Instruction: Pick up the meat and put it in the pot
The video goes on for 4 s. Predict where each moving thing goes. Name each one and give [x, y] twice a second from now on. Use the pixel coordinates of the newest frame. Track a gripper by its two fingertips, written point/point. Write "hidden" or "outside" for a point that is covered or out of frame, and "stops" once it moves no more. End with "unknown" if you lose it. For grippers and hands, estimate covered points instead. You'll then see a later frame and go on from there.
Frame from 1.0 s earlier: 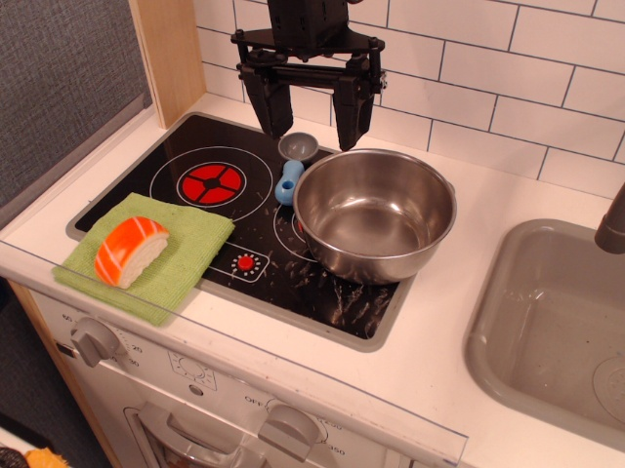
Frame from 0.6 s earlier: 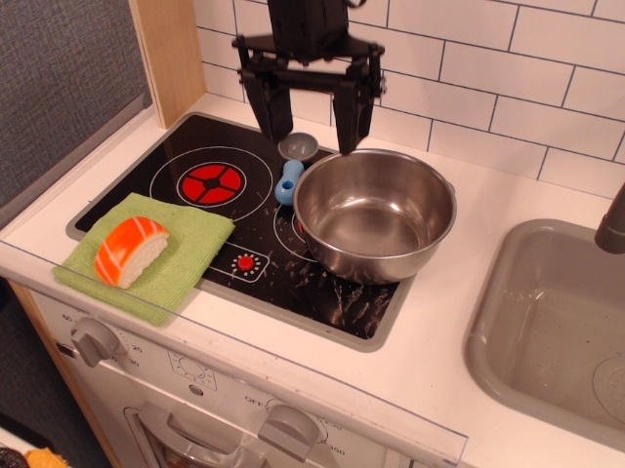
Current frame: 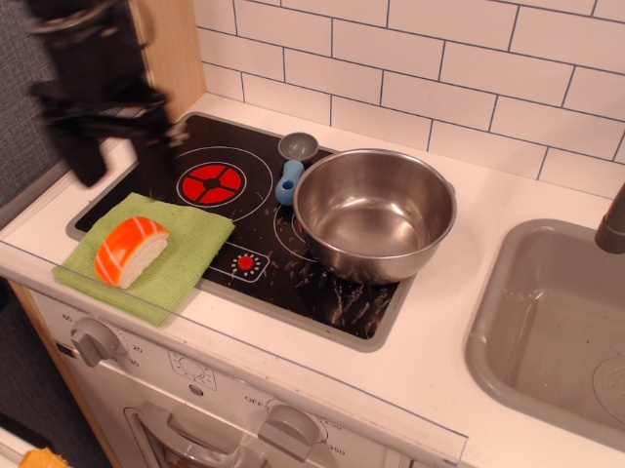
salmon sushi toy: [131, 252] [130, 252] [128, 254] [133, 236] [203, 228] [288, 226] [373, 223] [383, 230] [394, 237]
black robot gripper: [92, 182]/[158, 198] [64, 215]/[126, 233] [91, 254]/[139, 273] [107, 254]/[150, 272] [177, 246]/[219, 264] [262, 242]/[305, 261] [347, 239]/[390, 258] [339, 214]/[396, 237] [331, 189]/[402, 215]

